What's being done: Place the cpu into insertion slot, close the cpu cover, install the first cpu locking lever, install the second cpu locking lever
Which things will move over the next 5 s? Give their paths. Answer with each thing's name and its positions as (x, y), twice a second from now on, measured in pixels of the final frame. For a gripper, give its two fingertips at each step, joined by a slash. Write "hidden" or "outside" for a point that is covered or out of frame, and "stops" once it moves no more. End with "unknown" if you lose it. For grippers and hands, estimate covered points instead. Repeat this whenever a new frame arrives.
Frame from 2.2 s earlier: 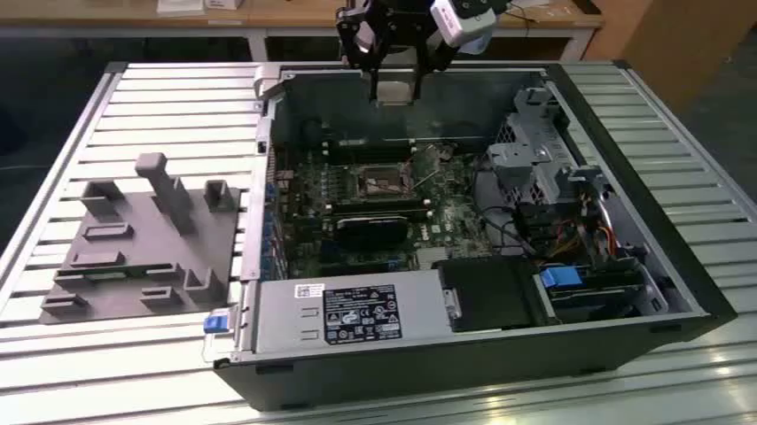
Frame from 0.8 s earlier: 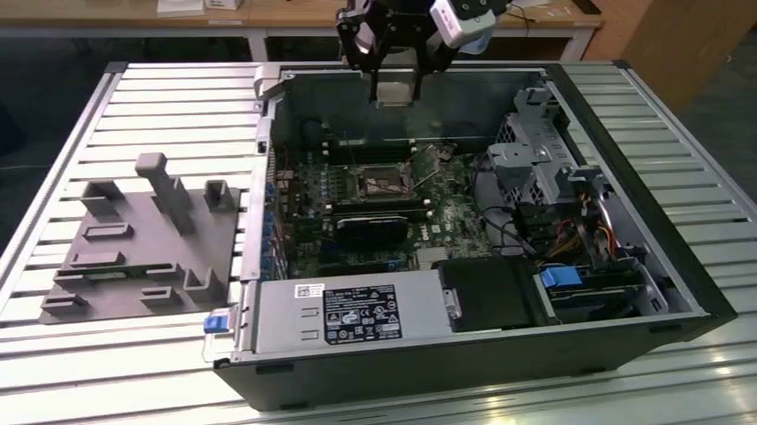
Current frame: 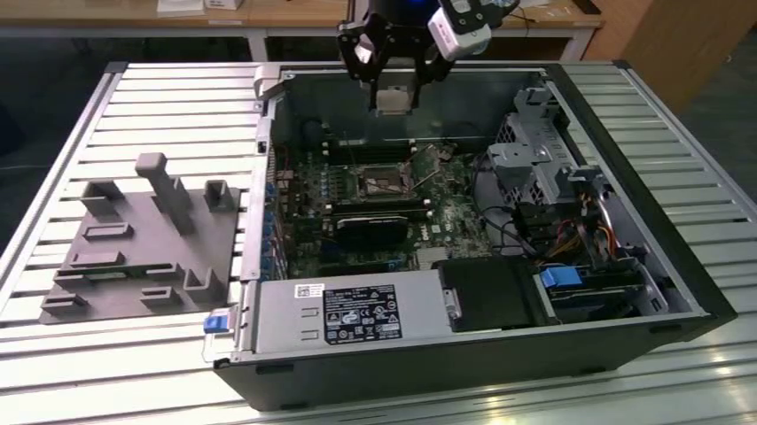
silver cpu chip: (393, 103) (392, 108) (392, 113) (392, 118) (391, 123) (391, 128) (391, 133) (390, 138) (390, 142) stops
gripper: (408, 114)/(375, 114) (407, 119)/(375, 119) (407, 124)/(374, 124) (406, 128)/(374, 128) (406, 132)/(374, 132) (405, 136)/(373, 136) (404, 141)/(373, 141) (404, 146)/(373, 146) (403, 150)/(373, 150) stops

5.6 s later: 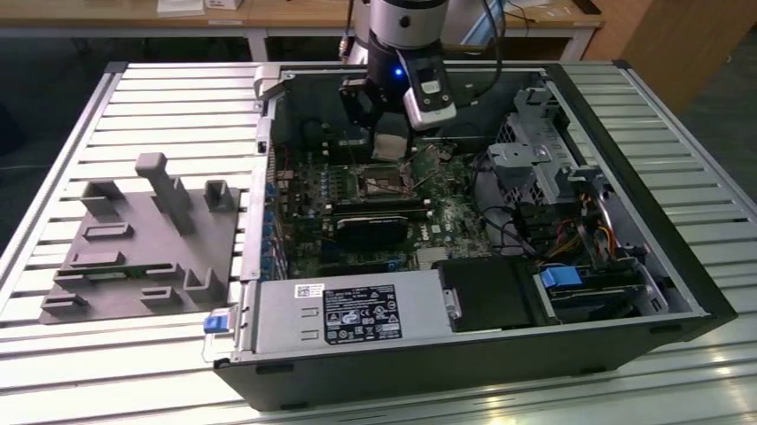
silver cpu chip: (390, 148) (390, 149) (390, 150) (391, 151) (391, 152) (391, 153) (391, 154) (392, 157) (393, 159) stops
gripper: (405, 157)/(375, 152) (406, 159)/(376, 152) (406, 161)/(378, 153) (406, 163)/(379, 153) (407, 165)/(381, 153) (407, 168)/(382, 154) (407, 170)/(384, 155) (406, 173)/(385, 156) (406, 175)/(387, 157) stops

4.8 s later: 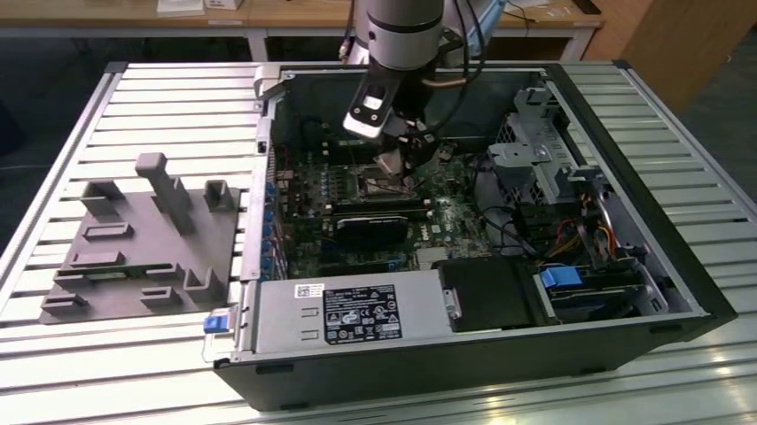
gripper: (405, 179)/(389, 160) (404, 182)/(391, 161) (403, 184)/(393, 163) (402, 186)/(394, 165) (401, 188)/(395, 166) (400, 190)/(396, 168) (398, 186)/(394, 165) (394, 188)/(391, 167) (392, 191)/(390, 169) stops

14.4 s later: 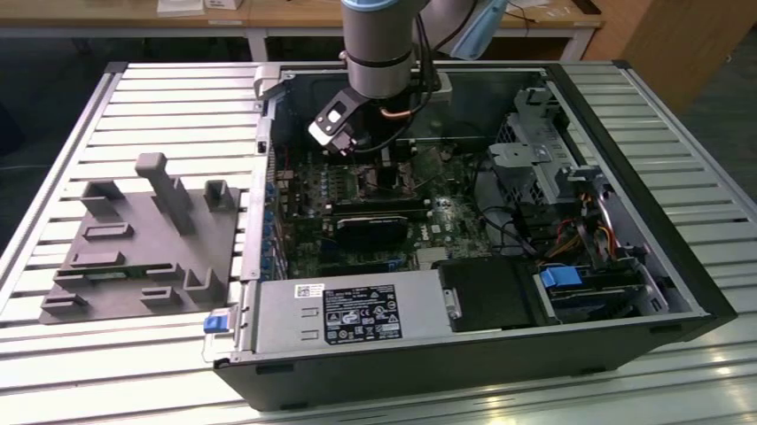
gripper: (384, 195)/(382, 175) (384, 196)/(382, 175) (384, 196)/(382, 175) (384, 197)/(382, 173) (385, 195)/(382, 171) (385, 194)/(382, 171) (384, 192)/(382, 174) (384, 187)/(383, 180) (383, 184)/(383, 183) (383, 183)/(383, 183) (384, 177)/(384, 177)

